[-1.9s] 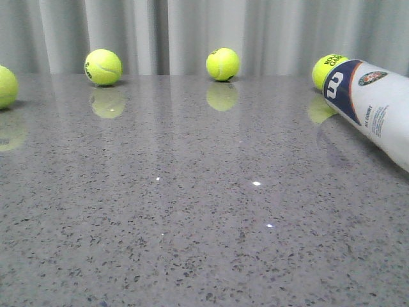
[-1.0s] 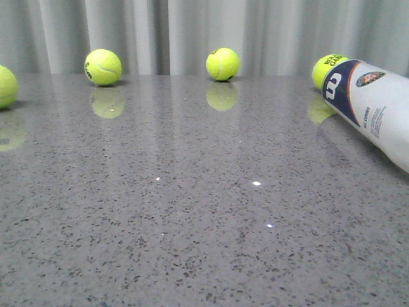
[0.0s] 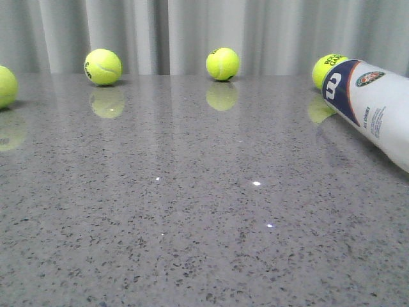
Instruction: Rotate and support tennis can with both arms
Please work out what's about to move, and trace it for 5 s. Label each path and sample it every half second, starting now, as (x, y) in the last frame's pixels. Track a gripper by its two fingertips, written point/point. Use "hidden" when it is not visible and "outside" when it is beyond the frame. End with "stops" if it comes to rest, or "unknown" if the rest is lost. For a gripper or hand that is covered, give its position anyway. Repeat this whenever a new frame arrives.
white and blue tennis can: (378, 110) (378, 110) (378, 110) (379, 110) (380, 111) (362, 100) (315, 73) (295, 80) (282, 95) (270, 111) (264, 112)
robot's right gripper: outside outside outside outside (393, 117)/outside (388, 126)/outside (315, 84)/(348, 81) (295, 130)/(286, 107) (288, 149)/(278, 126) (288, 152)/(277, 124) (286, 151)/(276, 123)

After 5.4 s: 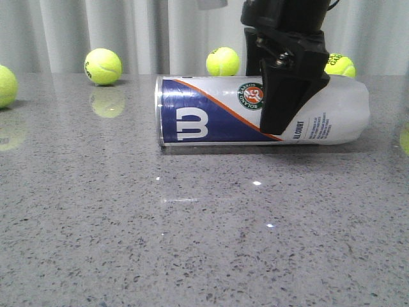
robot's right gripper: (286, 146)/(276, 116) (285, 99)/(278, 67) (316, 42)/(321, 40) outside outside outside outside outside stops

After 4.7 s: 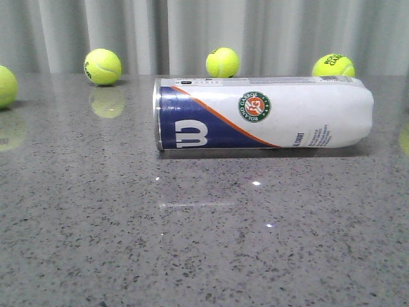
white and blue tennis can: (263, 113) (263, 113) (263, 113) (262, 112) (264, 109) (272, 94) (244, 47) (196, 4) (138, 23) (142, 51) (147, 49)
robot's left gripper: outside outside (69, 98)/(98, 61) (156, 108)/(183, 72) (210, 111)/(231, 80) (231, 76)/(233, 73) outside outside outside outside outside

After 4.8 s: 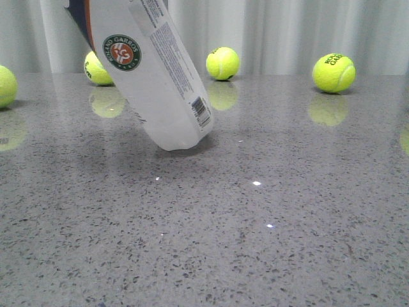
white and blue tennis can: (142, 51) (154, 47) (166, 43) (171, 43) stops

